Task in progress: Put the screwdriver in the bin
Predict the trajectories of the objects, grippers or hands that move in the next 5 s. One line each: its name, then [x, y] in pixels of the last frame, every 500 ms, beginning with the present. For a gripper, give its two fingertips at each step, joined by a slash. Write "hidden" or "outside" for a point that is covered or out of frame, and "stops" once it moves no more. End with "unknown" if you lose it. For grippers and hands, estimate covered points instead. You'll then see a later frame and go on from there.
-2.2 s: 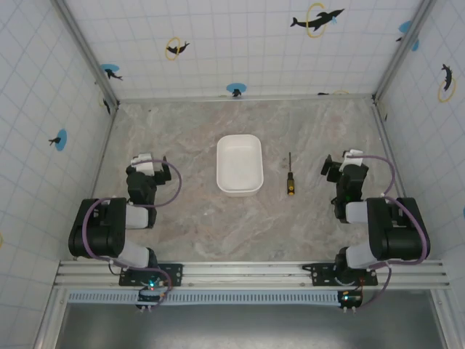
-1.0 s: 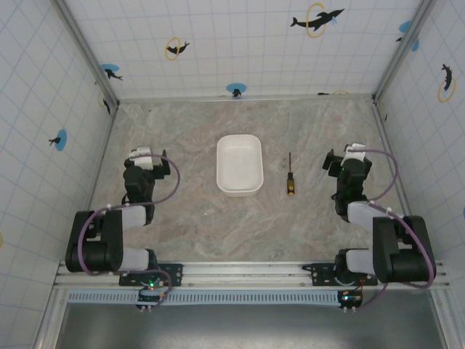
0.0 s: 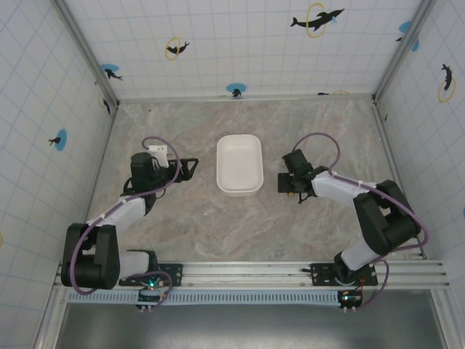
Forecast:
black and yellow screwdriver: [291, 174] hidden [291, 174] [291, 174] [286, 152] [261, 141] [245, 146] [244, 157] [243, 167] [242, 171] [242, 172]
robot's left gripper: [179, 161]/[197, 161] [187, 166]/[203, 165] [190, 168]/[205, 168] [192, 167]/[206, 167] [195, 166]/[208, 166] stops
robot's right gripper: [281, 183]/[301, 183] [283, 185]/[298, 185] [285, 184]/[294, 184] [286, 183]/[292, 183] [285, 172]/[291, 173] [254, 145]/[262, 146] [241, 169]/[248, 169] [240, 176]/[246, 176] [240, 180]/[246, 180] [239, 180]/[246, 180] [236, 179]/[249, 179]

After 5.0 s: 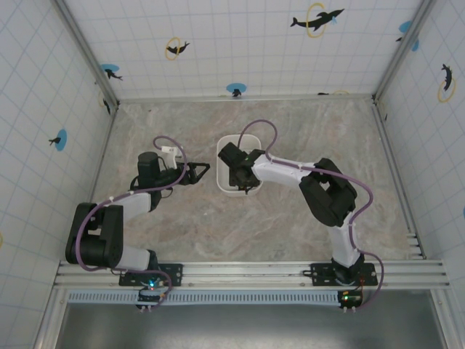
robot's left gripper: [196, 166]/[209, 166] [186, 156]/[202, 156] [149, 144]/[175, 144] [137, 150]/[163, 149] [136, 157]/[161, 154] [139, 157]/[164, 156] stops
robot's right gripper: [236, 179]/[249, 179] [238, 157]/[258, 154] [335, 146]/[357, 150] [337, 170]/[358, 175] [334, 160]/[354, 164] [332, 154]/[352, 157] [331, 152]/[356, 157] stops

